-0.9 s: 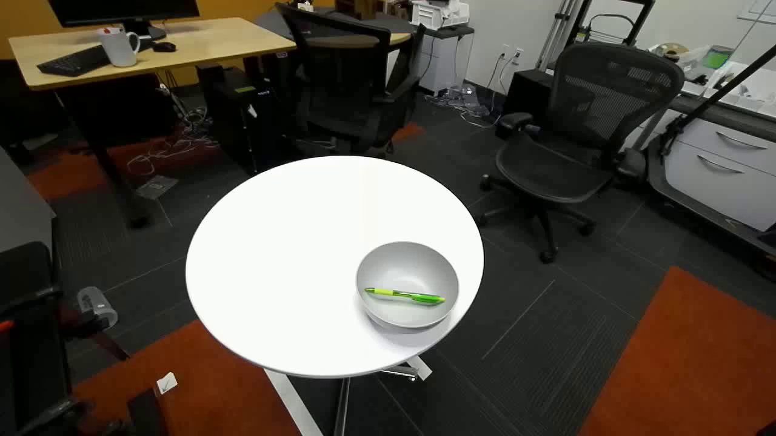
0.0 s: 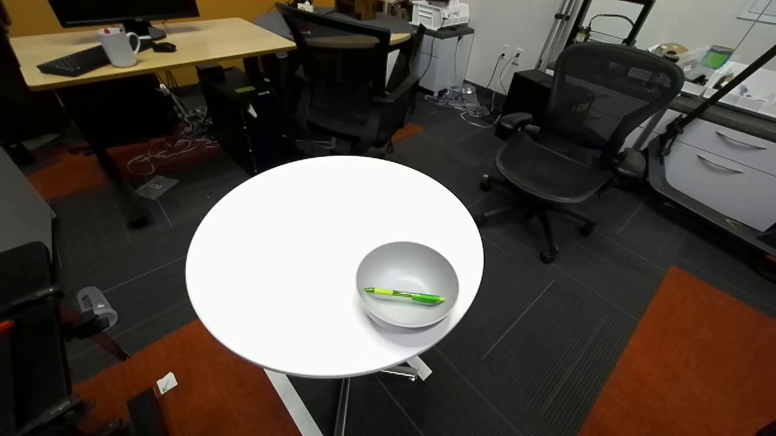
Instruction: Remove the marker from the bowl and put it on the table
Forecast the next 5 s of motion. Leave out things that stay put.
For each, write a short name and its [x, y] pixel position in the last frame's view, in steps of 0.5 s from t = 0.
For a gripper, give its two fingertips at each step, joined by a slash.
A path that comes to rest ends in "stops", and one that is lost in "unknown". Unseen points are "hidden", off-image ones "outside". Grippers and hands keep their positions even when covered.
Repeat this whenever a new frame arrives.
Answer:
gripper: outside/[10, 65] [102, 107]/[126, 88] [217, 162]/[238, 138] [304, 186]/[319, 156] [326, 191]/[341, 160] [330, 207]/[344, 174] [369, 255]/[380, 218] [393, 276]/[402, 238] [400, 297]/[409, 259] [404, 309]/[412, 272] [404, 309]/[408, 291]

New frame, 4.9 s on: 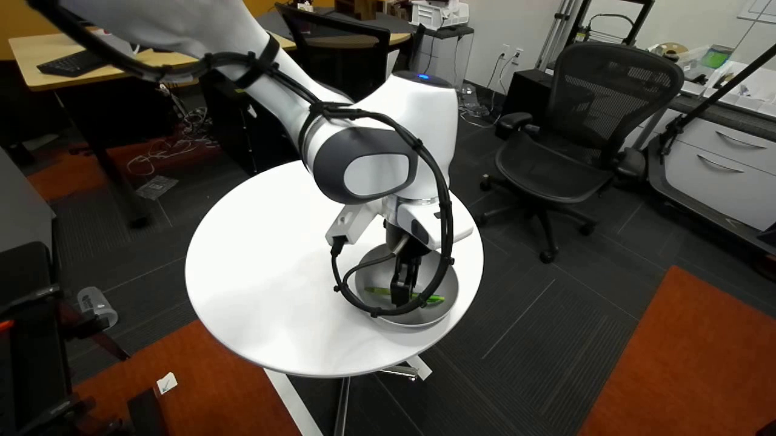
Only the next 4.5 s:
green marker: [405, 296] [407, 296] [422, 250] [421, 204] [353, 171] [291, 182] [261, 230] [268, 251] [280, 264] [284, 266]
gripper: [404, 310]/[409, 286] [407, 302]/[408, 298] [427, 268]/[428, 263] [427, 209]/[427, 204] [357, 178]/[358, 174] [295, 189]/[296, 185] [264, 236]/[266, 233] [272, 258]/[275, 254] [274, 273]/[284, 257] [290, 259]/[309, 227]

